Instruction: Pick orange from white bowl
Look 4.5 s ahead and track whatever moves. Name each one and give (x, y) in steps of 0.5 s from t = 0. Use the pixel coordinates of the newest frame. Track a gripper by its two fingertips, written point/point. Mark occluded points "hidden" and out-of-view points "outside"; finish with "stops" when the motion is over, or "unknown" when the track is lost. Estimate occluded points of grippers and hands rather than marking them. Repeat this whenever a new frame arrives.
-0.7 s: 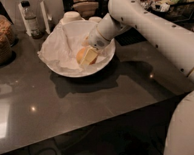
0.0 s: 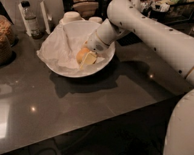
orange: (86, 57) (85, 58) (84, 58) (82, 56) (80, 42) (88, 30) (98, 35) (101, 64) (103, 74) (104, 74)
robot gripper: (80, 69)/(81, 49) (80, 68)/(81, 50) (80, 67)/(81, 51) (78, 66)/(79, 49) (77, 54)/(77, 33) (85, 46)/(80, 19) (96, 52)/(88, 22) (101, 82)/(88, 51) (104, 93)/(89, 61) (105, 94)/(90, 61)

